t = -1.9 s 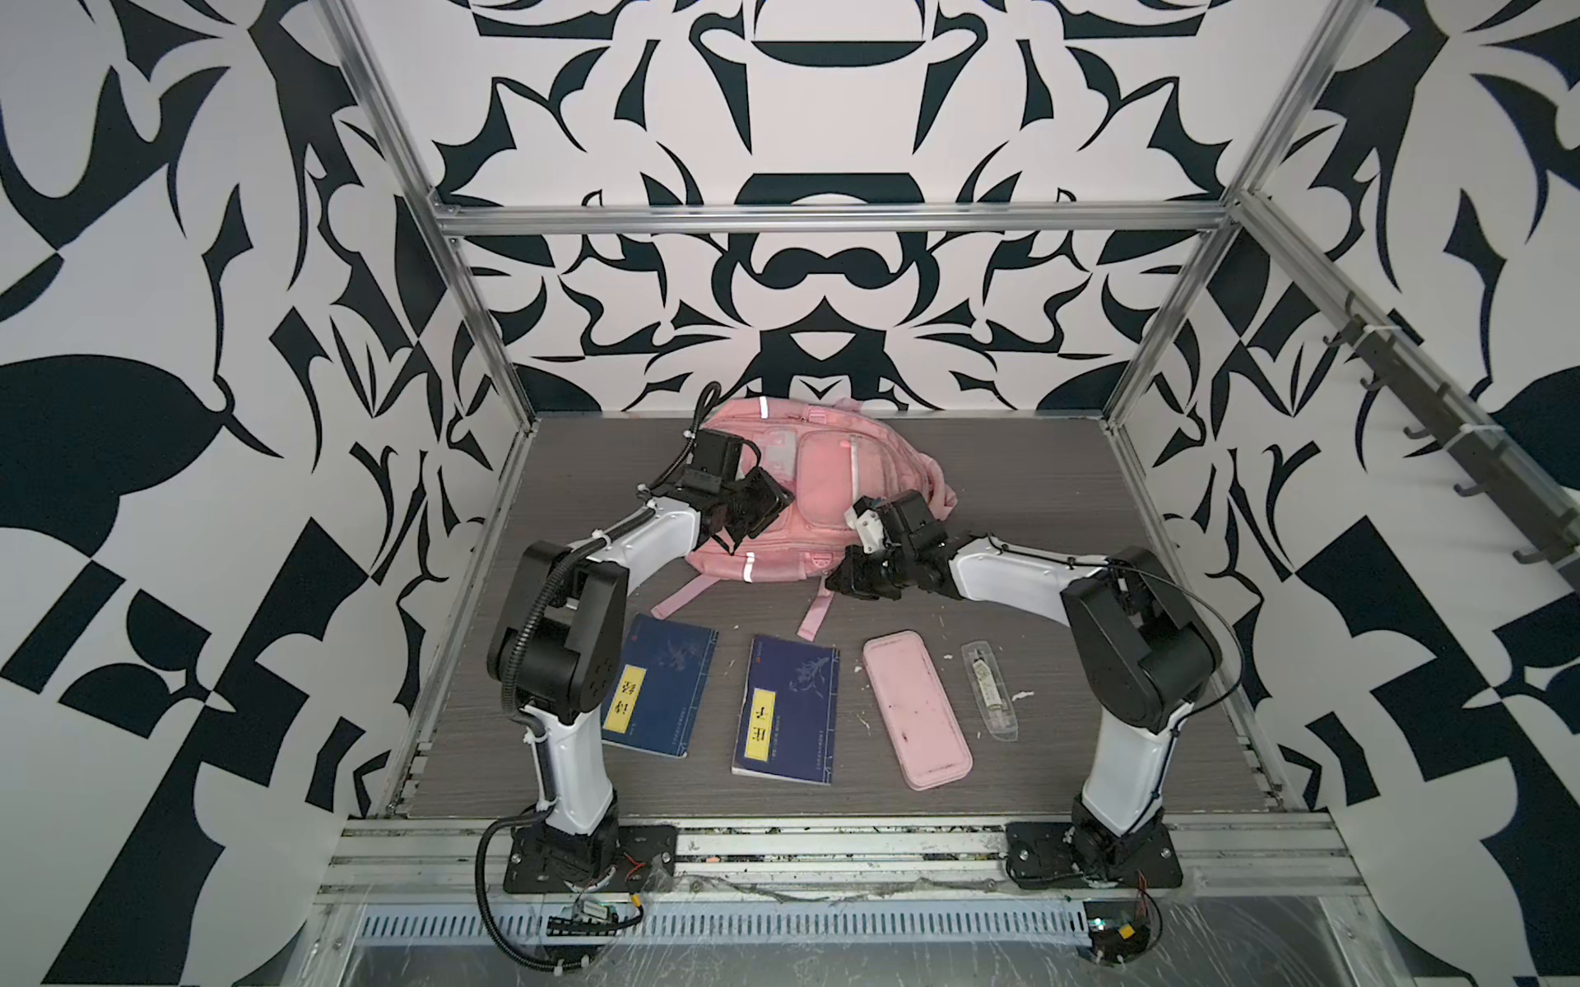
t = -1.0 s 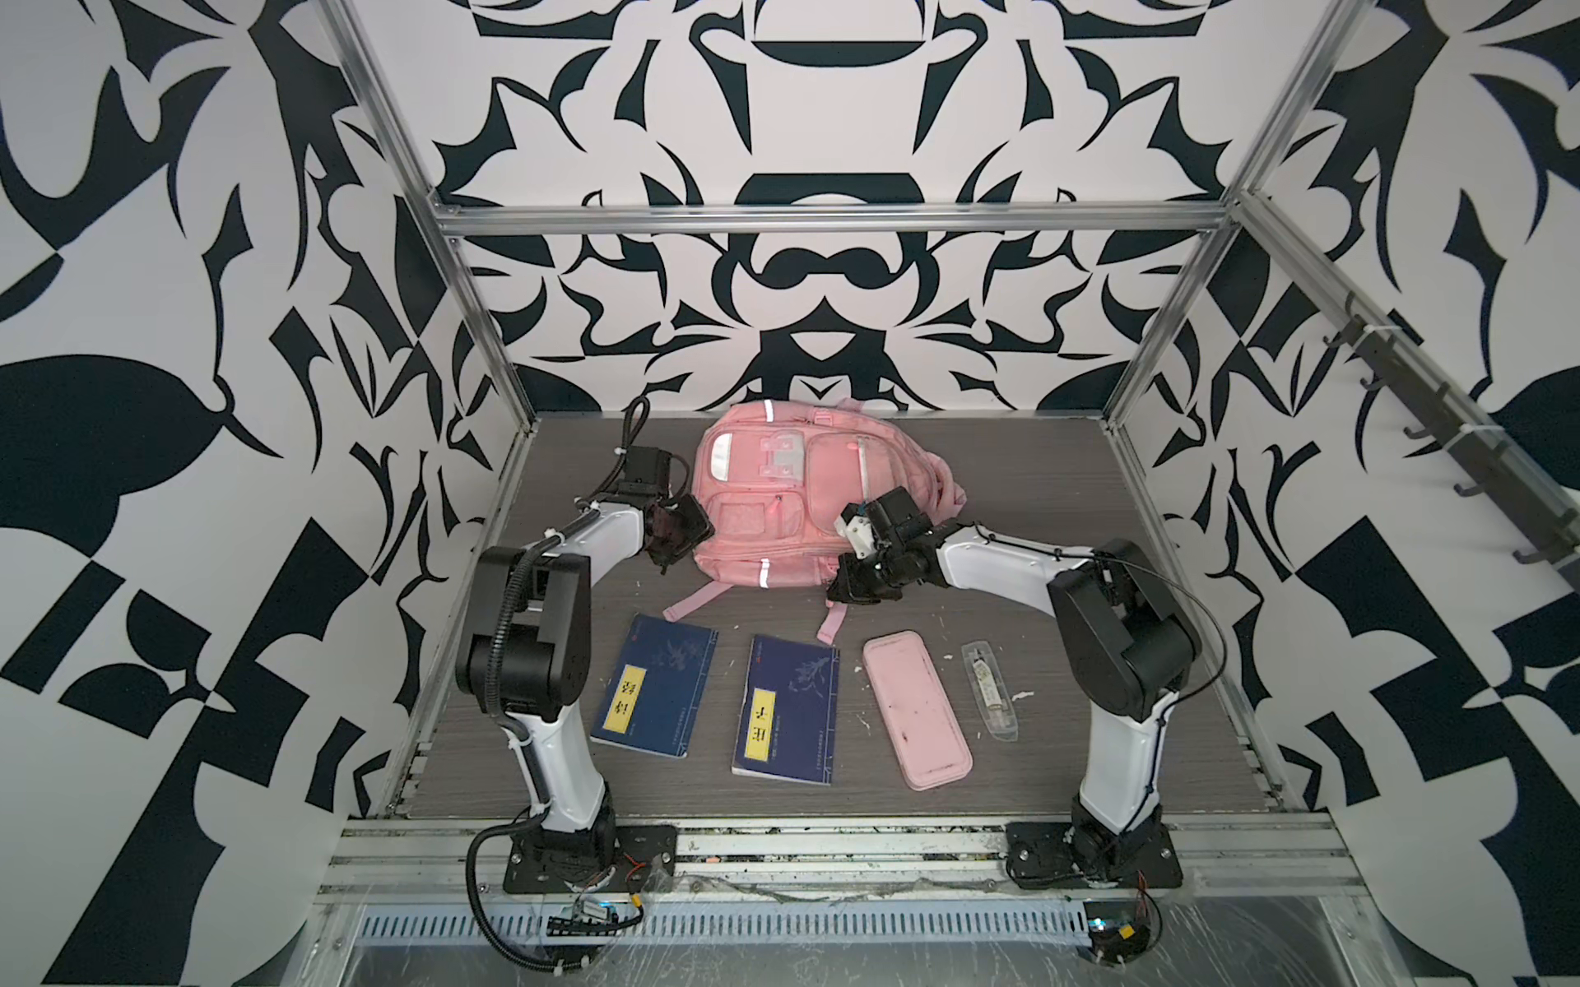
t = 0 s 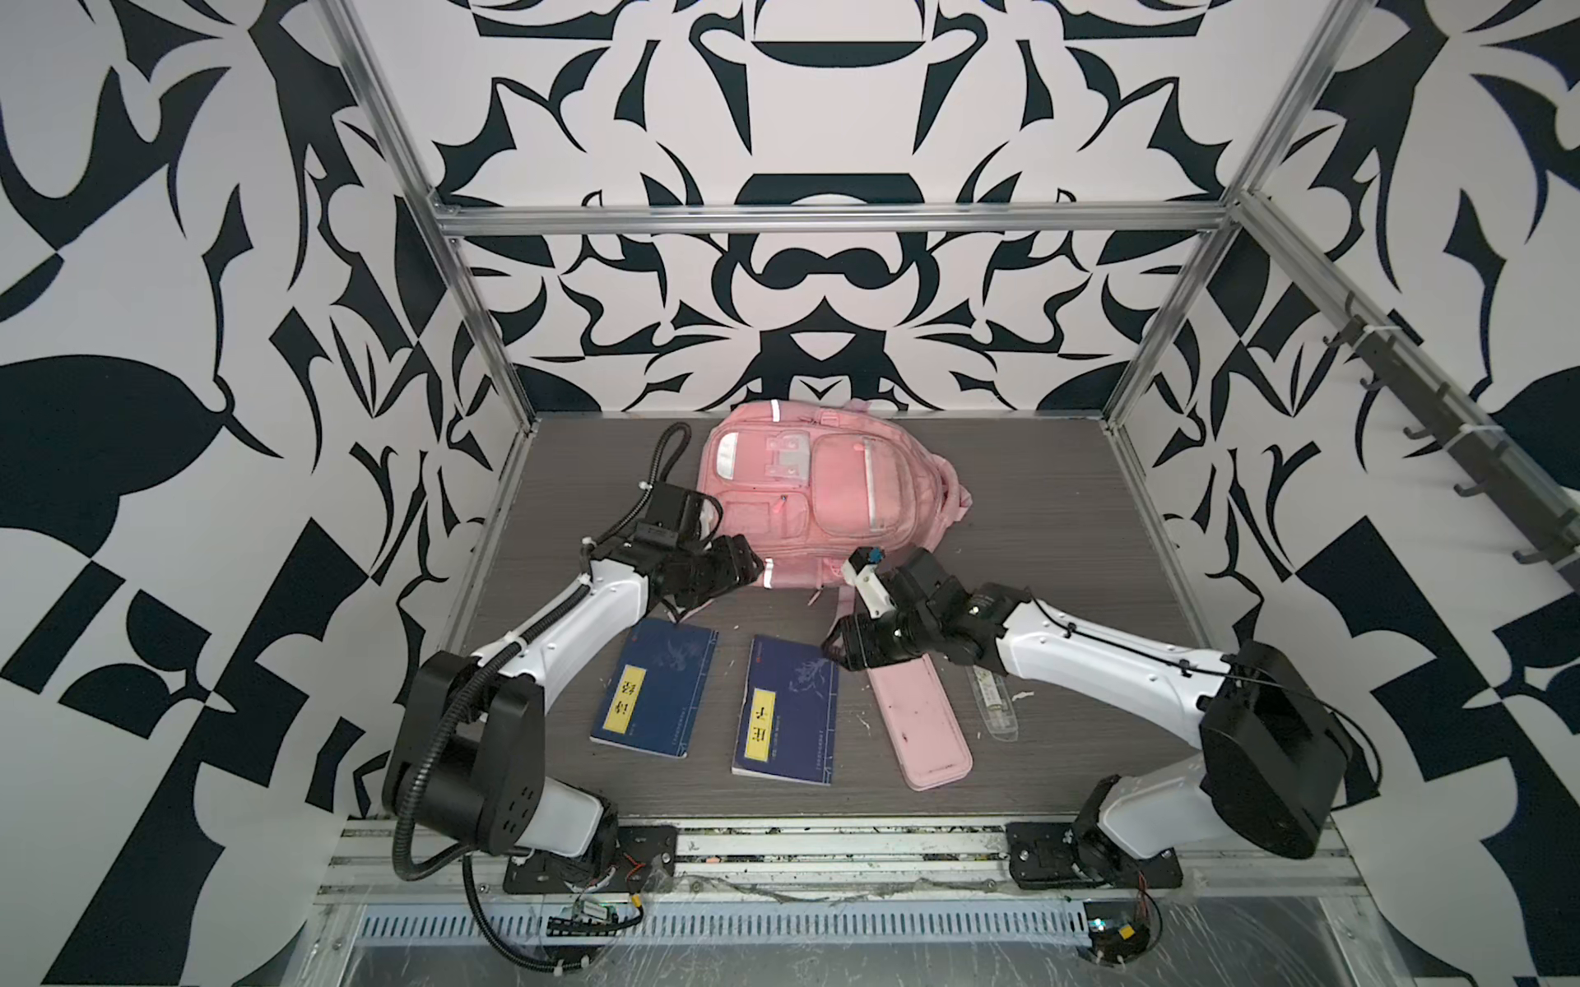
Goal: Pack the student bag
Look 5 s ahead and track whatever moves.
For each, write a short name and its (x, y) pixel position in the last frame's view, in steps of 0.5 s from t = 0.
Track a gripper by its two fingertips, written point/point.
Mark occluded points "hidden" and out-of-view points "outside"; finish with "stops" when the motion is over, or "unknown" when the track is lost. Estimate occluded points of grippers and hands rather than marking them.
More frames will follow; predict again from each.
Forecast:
indigo book with yellow label: (787, 708) (786, 708) (783, 708) (789, 704) (800, 698) (809, 695) (815, 687) (854, 640) (953, 538) (1015, 540) (1007, 565)
robot's left gripper: (724, 582)/(760, 565) (728, 684)/(762, 673) (738, 703)/(753, 698) (740, 706)/(750, 702) (761, 698)/(773, 692) (755, 698)/(771, 691) (750, 699)/(769, 690) (744, 681)/(764, 674) (785, 542)/(818, 540) (875, 491)/(910, 503) (859, 500)/(892, 525)
robot's right gripper: (824, 649)/(851, 645) (822, 709)/(852, 708) (802, 698)/(829, 700) (803, 692)/(825, 695) (785, 705)/(796, 706) (804, 702)/(812, 702) (808, 691)/(824, 690) (826, 674)/(829, 674) (949, 539)/(953, 540) (1015, 538)/(1018, 541) (1007, 562)/(1011, 564)

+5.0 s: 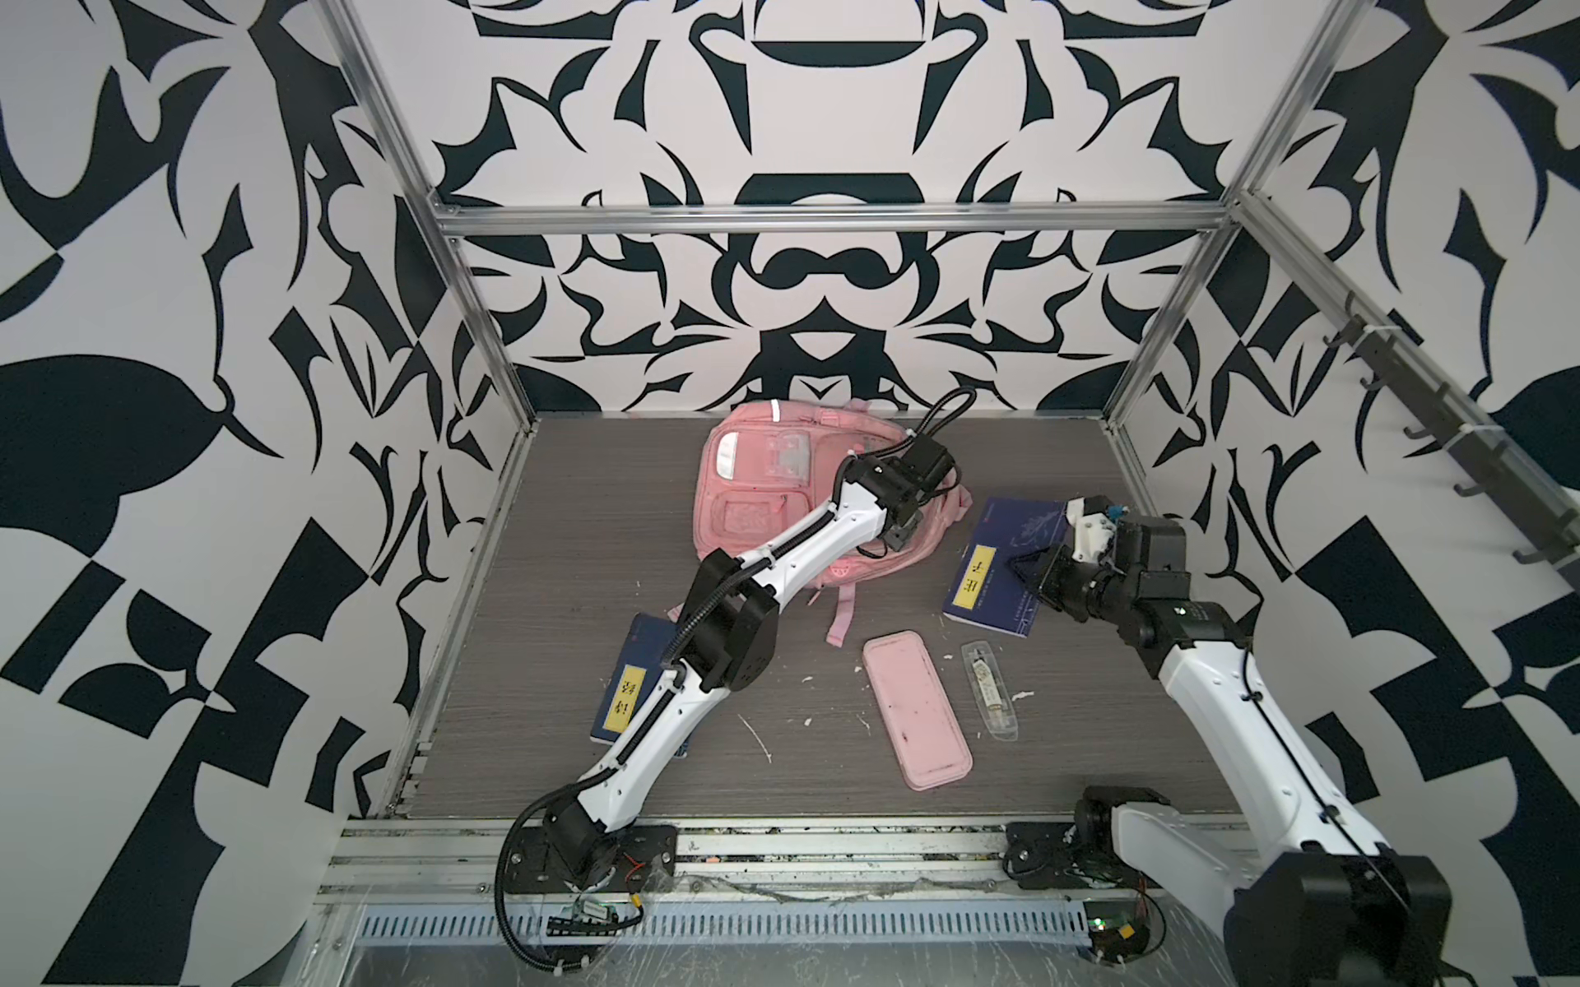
pink backpack: (825, 493) (825, 493) (825, 493) (825, 493) (825, 493) (823, 495) (818, 498) (814, 502) (800, 508) stops
indigo book with yellow label: (1007, 565) (1003, 571) (1000, 576) (998, 579) (997, 581) (993, 576) (984, 561) (974, 546) (926, 526) (822, 513) hidden
robot's left gripper: (859, 500)/(892, 525) (865, 511)/(896, 537) (875, 504)/(903, 527) (865, 511)/(892, 532) (878, 519)/(906, 542) (868, 516)/(895, 537) (878, 526)/(883, 529) (859, 502)/(862, 505) (828, 470)/(832, 471) (800, 467)/(804, 467) (805, 470)/(809, 470)
robot's right gripper: (1007, 562)/(1011, 564) (1004, 567)/(1007, 569) (1001, 575)/(1004, 578) (1000, 575)/(1003, 578) (999, 579)/(1001, 582) (998, 579)/(1001, 582) (997, 577)/(1000, 579) (982, 556)/(984, 559) (928, 522)/(930, 525) (811, 492)/(812, 494) (749, 510)/(762, 523)

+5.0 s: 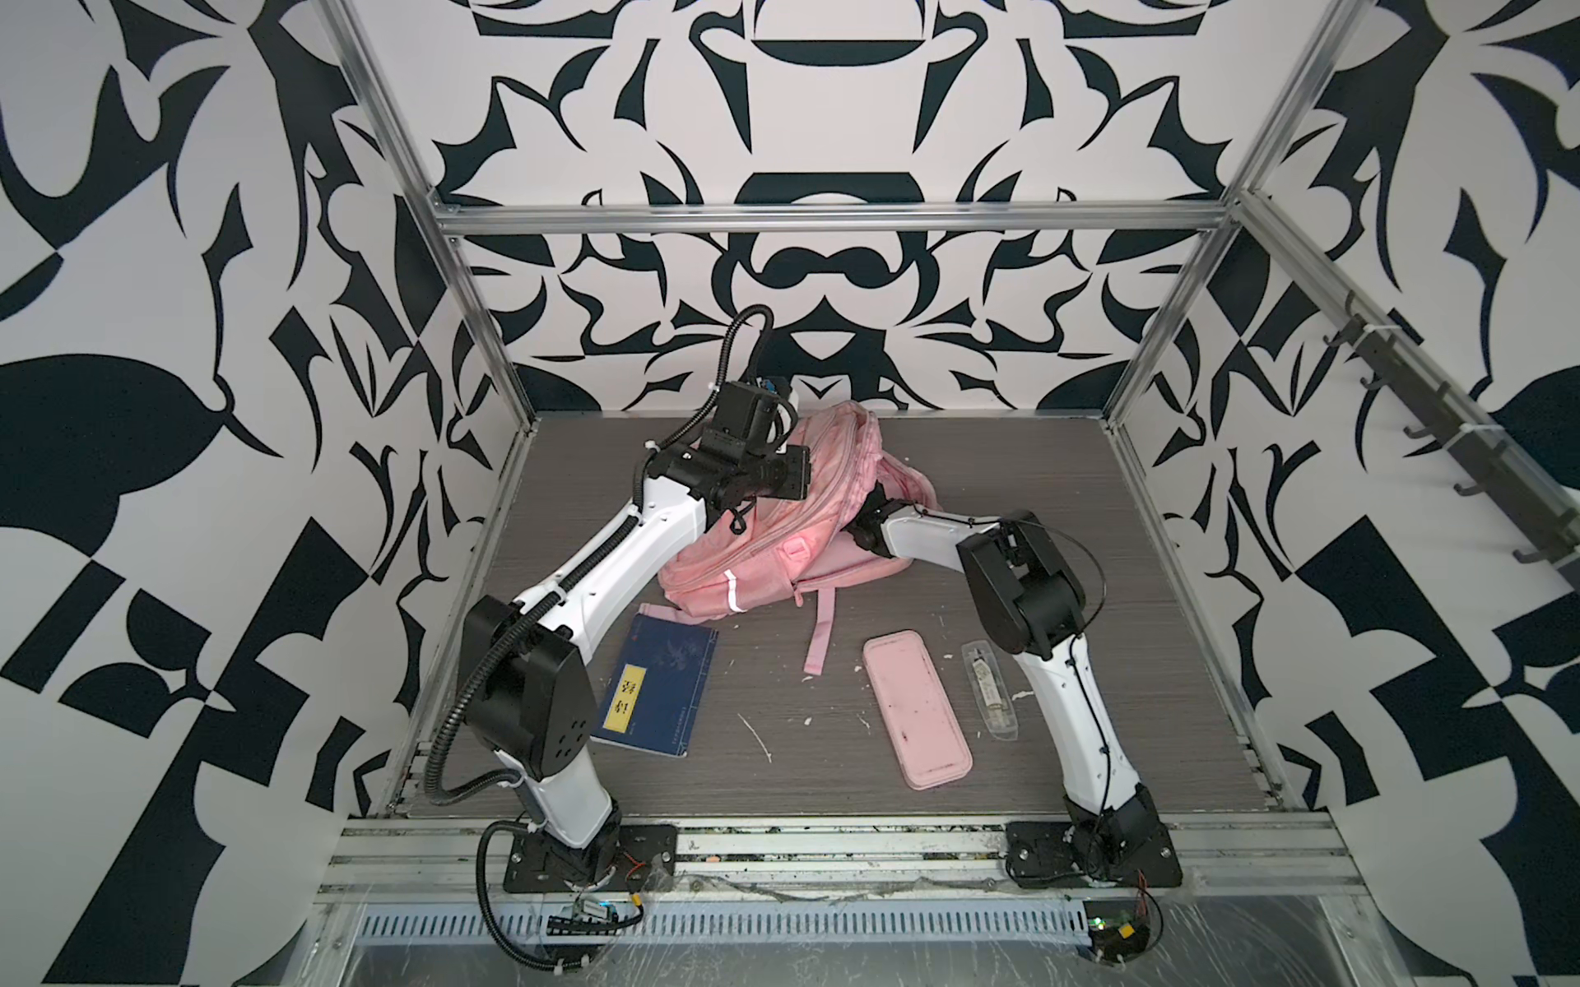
blue book with yellow label: (657, 683) (657, 683) (657, 683) (657, 683) (657, 683) (665, 687) (709, 705) (727, 714) (724, 718) (775, 705) (783, 703)
robot's left gripper: (805, 470)/(809, 470) (801, 465)/(805, 466) (813, 488)/(820, 488) (752, 527)/(793, 527) (605, 655)/(644, 624) (619, 664)/(652, 630) (665, 698)/(701, 669) (681, 712)/(710, 694) (681, 712)/(709, 695) (698, 704)/(724, 687) (704, 707)/(733, 691)
robot's right gripper: (749, 510)/(762, 523) (807, 506)/(841, 522) (898, 533)/(947, 552) (836, 583)/(885, 583) (743, 672)/(787, 657) (730, 687)/(770, 674) (725, 694)/(762, 685) (740, 694)/(767, 689) (748, 699)/(765, 702) (732, 687)/(742, 690) (774, 679)/(802, 677)

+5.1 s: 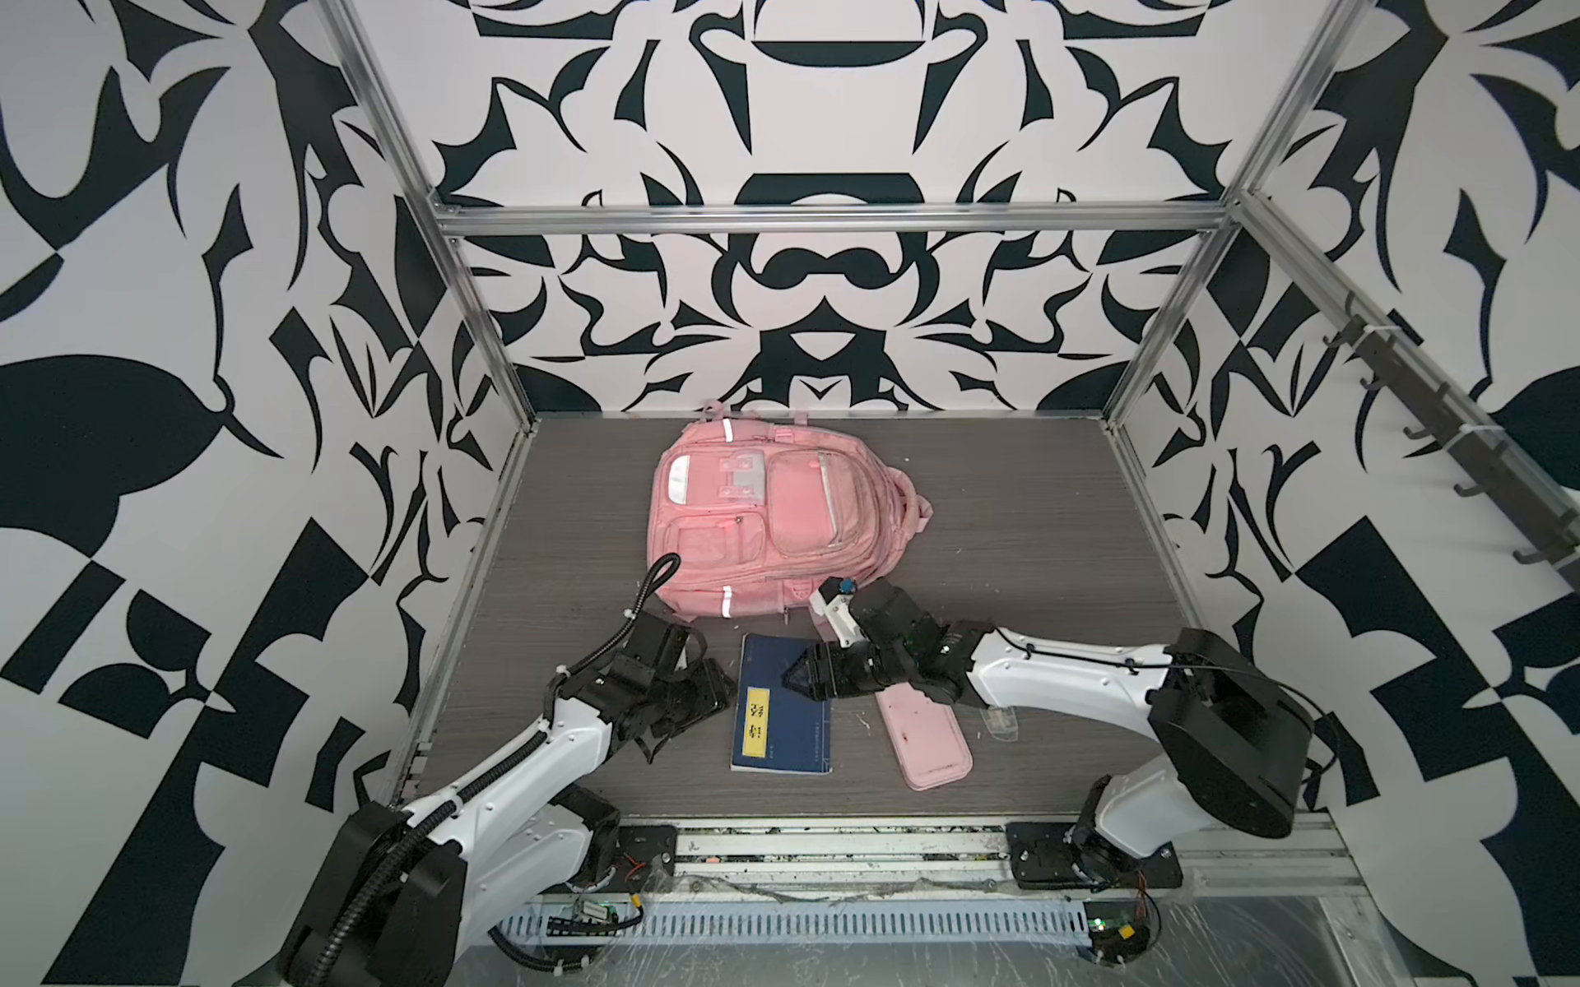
blue book with yellow label: (783, 703) (781, 703) (783, 699) (788, 694) (790, 695) (796, 689) (834, 649) (951, 549) (990, 543) (987, 542) (968, 533)
robot's left gripper: (707, 707)/(736, 691) (728, 713)/(747, 707) (740, 707)/(750, 705) (747, 709)/(754, 706) (747, 713)/(758, 709) (742, 720)/(756, 715) (723, 690)/(760, 684) (792, 549)/(832, 555) (832, 513)/(869, 532) (842, 524)/(844, 526) (818, 482)/(821, 484)
robot's right gripper: (783, 682)/(812, 679) (807, 703)/(838, 701) (798, 694)/(827, 694) (788, 694)/(807, 699) (790, 701)/(801, 703) (808, 698)/(814, 698) (844, 655)/(846, 656) (972, 558)/(974, 560) (1001, 553)/(1003, 555) (998, 554)/(1000, 557) (985, 543)/(987, 546)

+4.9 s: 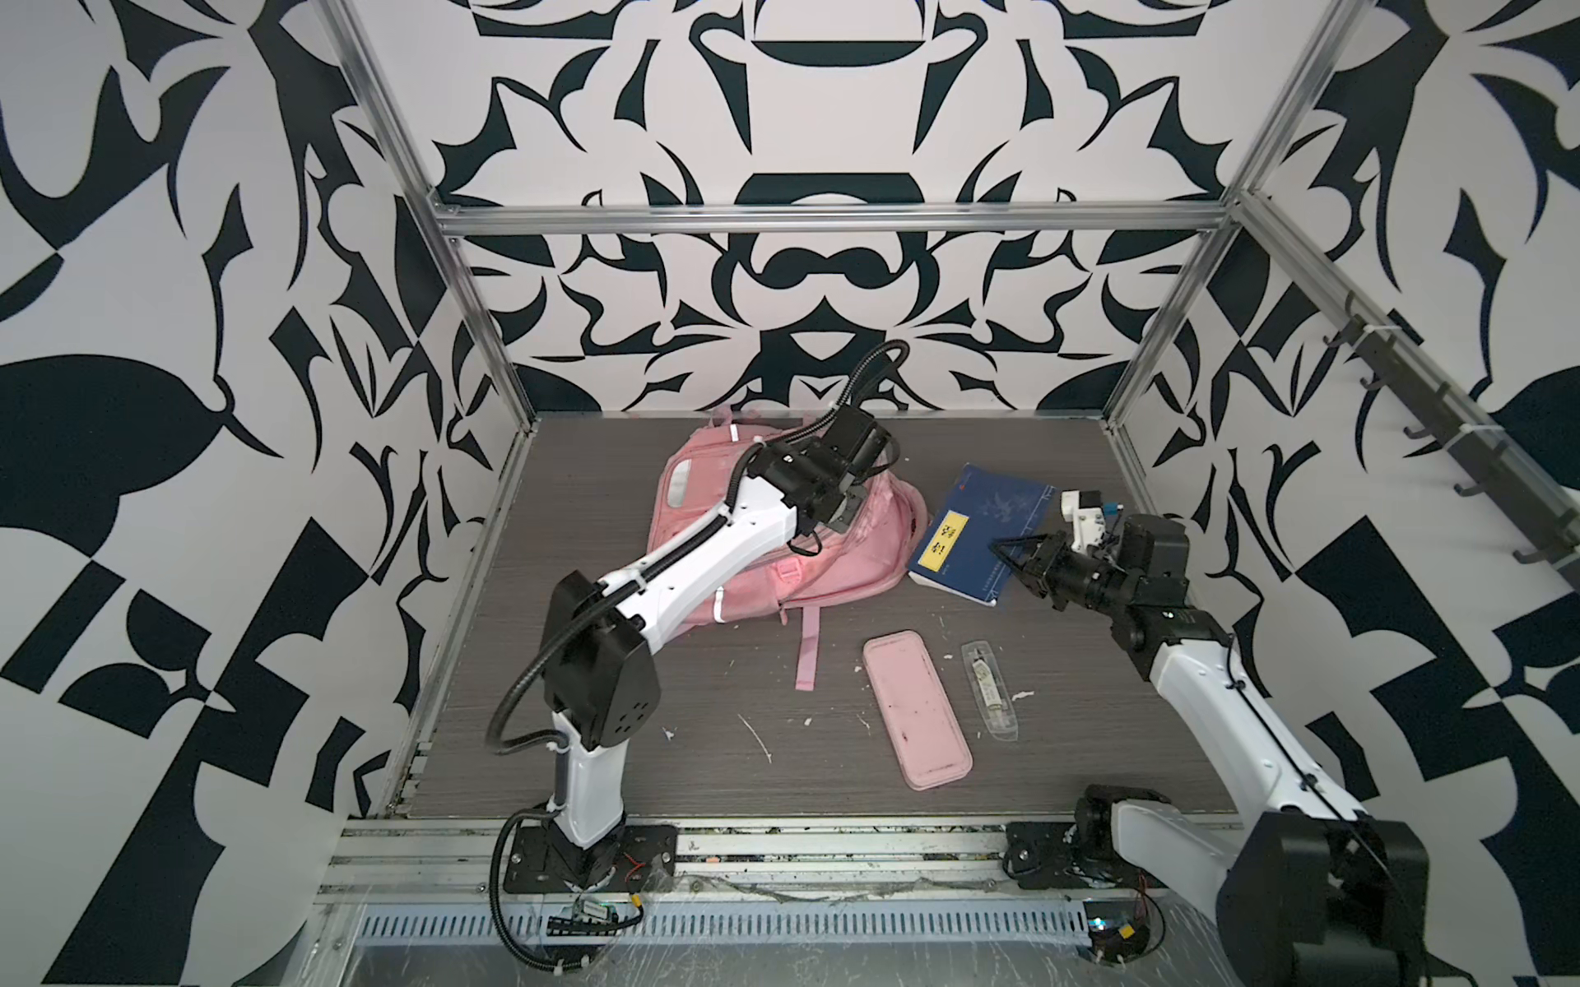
blue book with yellow label: (980, 535) (891, 521) hidden hidden hidden hidden hidden hidden hidden hidden hidden
robot's left gripper: (822, 490)/(825, 491) (791, 488)/(794, 489) (784, 488)/(786, 489) (785, 489)/(788, 490) (788, 488)/(791, 489) (826, 491)/(829, 492) (799, 516)/(823, 519) (738, 593)/(774, 599) (730, 614)/(766, 620) stops
robot's right gripper: (991, 545)/(992, 547) (905, 530)/(907, 533) (803, 516)/(805, 518) (751, 523)/(758, 531) (794, 523)/(820, 536) (877, 563)/(907, 572) (836, 621)/(862, 616) (791, 647)/(818, 634) (788, 630)/(804, 622) (800, 630)/(801, 629) (786, 656)/(788, 655)

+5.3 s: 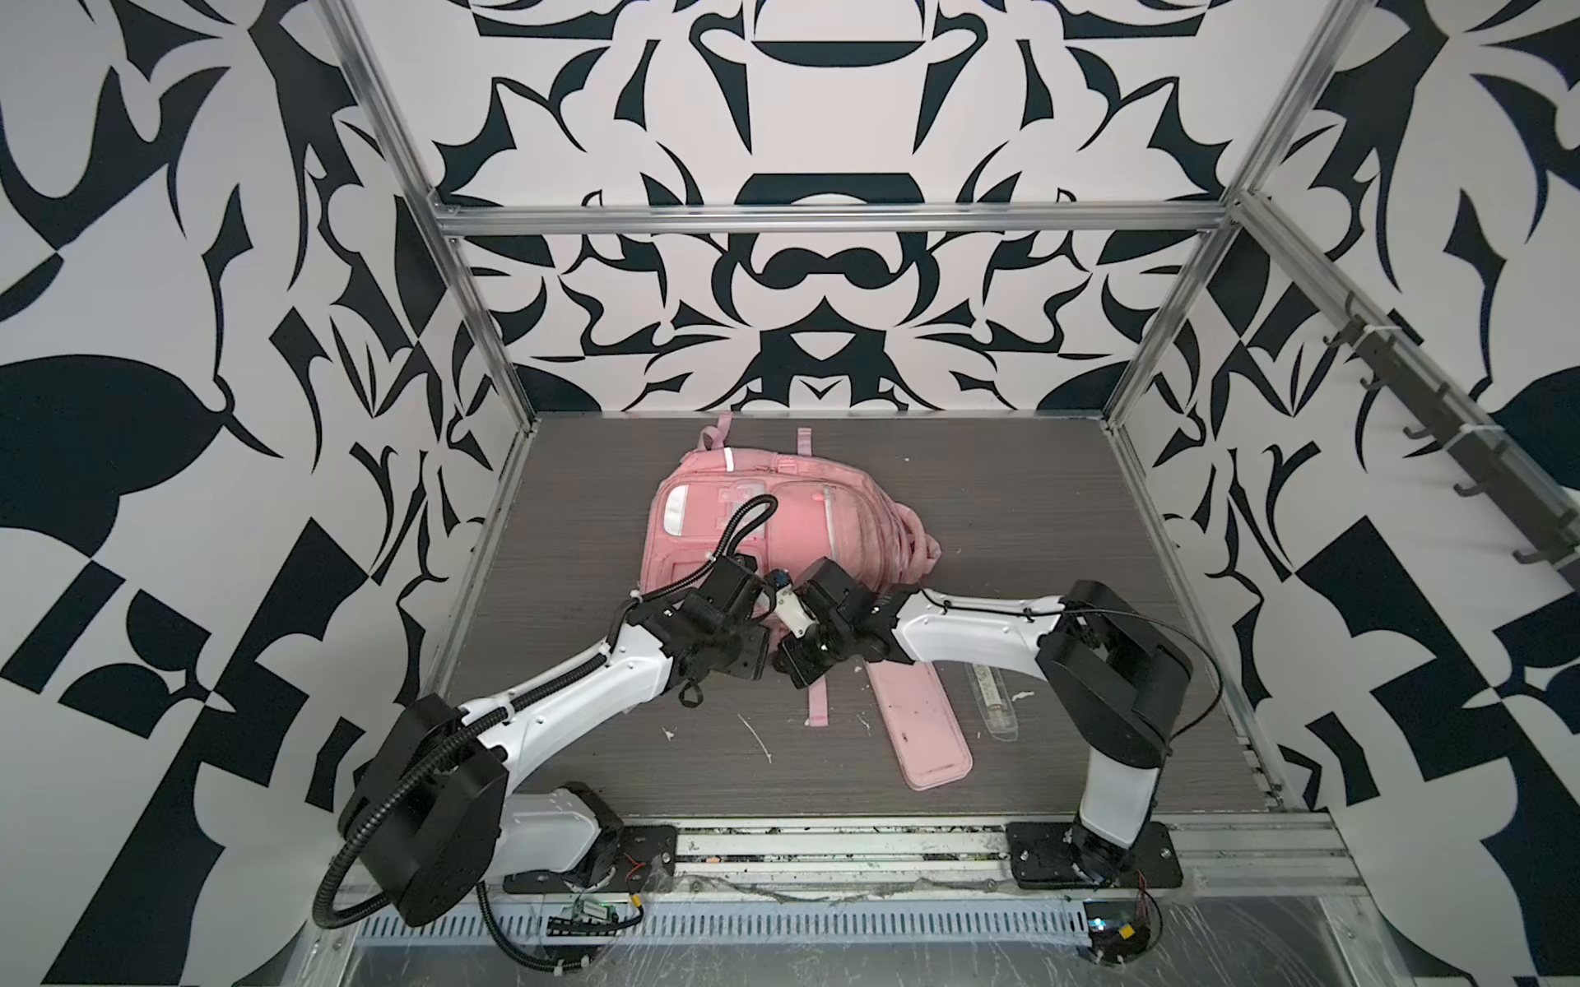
robot's left gripper: (723, 639)/(762, 649) (733, 656)/(769, 666) (746, 659)/(758, 662) (733, 647)/(735, 647) (720, 619)/(722, 619) (695, 541)/(721, 533) (730, 617)/(762, 606) (750, 602)/(776, 589) (761, 615)/(775, 607) (758, 600)/(759, 600) (727, 567)/(727, 567)
robot's right gripper: (775, 666)/(777, 665) (784, 677)/(786, 676) (796, 677)/(798, 676) (848, 642)/(850, 641) (886, 610)/(888, 610) (801, 627)/(803, 626) (796, 636)/(798, 636) (800, 643)/(802, 642) (800, 643)/(801, 642) (846, 626)/(848, 625) (888, 600)/(890, 599)

